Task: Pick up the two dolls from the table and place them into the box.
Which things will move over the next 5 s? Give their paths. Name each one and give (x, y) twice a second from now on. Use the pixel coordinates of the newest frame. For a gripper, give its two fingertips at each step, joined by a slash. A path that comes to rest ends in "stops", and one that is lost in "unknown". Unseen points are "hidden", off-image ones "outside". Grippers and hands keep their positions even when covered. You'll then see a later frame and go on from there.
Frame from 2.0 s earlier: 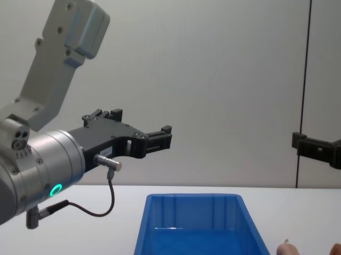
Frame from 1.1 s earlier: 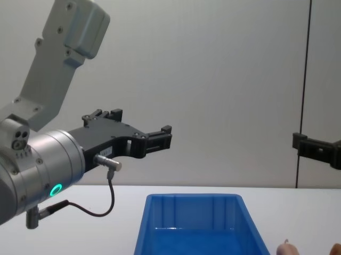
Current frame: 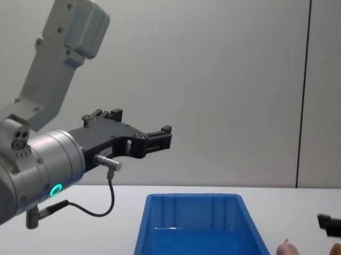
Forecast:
brown toy lion: (336, 250) (336, 250) (336, 250) (336, 250) (330, 236) (319, 196) (273, 219) (227, 243) (214, 250) (209, 252) (206, 254)
right gripper: (322, 219)/(340, 198) (326, 247)/(340, 225) outside outside (330, 250)/(340, 237) (307, 203)/(324, 191) (261, 212)/(282, 195) (214, 220)/(240, 199) (224, 224)/(253, 201) (247, 227)/(280, 203) (266, 229)/(301, 205)

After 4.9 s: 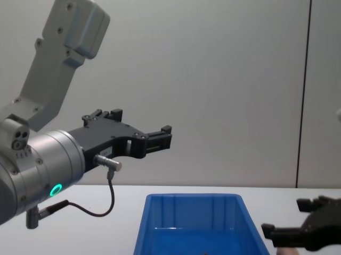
pink toy pig: (287, 250) (287, 250) (288, 249) (285, 243) (273, 212) (261, 181) (236, 202) (218, 237) (215, 245) stops
left gripper: (117, 113)/(167, 130) (117, 113)/(167, 130) (117, 113)/(167, 130) (117, 113)/(167, 130) (117, 113)/(167, 130) (117, 113)/(167, 130) (117, 113)/(167, 130) (117, 113)/(167, 130) (113, 118)/(163, 135) (107, 126)/(156, 144) (92, 149)/(141, 168)
right gripper: (266, 229)/(301, 205) outside outside outside outside (256, 181)/(272, 169) (235, 190)/(253, 177) (219, 197)/(247, 179) (232, 194)/(265, 172) (256, 187)/(289, 165) (271, 182)/(305, 161)

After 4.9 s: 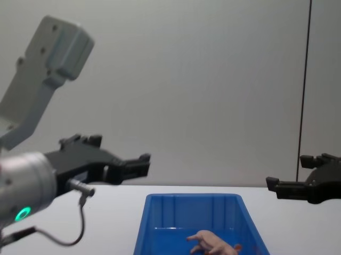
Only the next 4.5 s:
blue toy figure: hidden hidden hidden hidden hidden hidden hidden (114, 187) (159, 203) (174, 249)
left gripper: (96, 139)/(145, 158) (74, 187)/(121, 207) (56, 225)/(102, 246) outside outside outside outside (103, 180)/(124, 194) (142, 160)/(170, 179) (150, 152)/(186, 177)

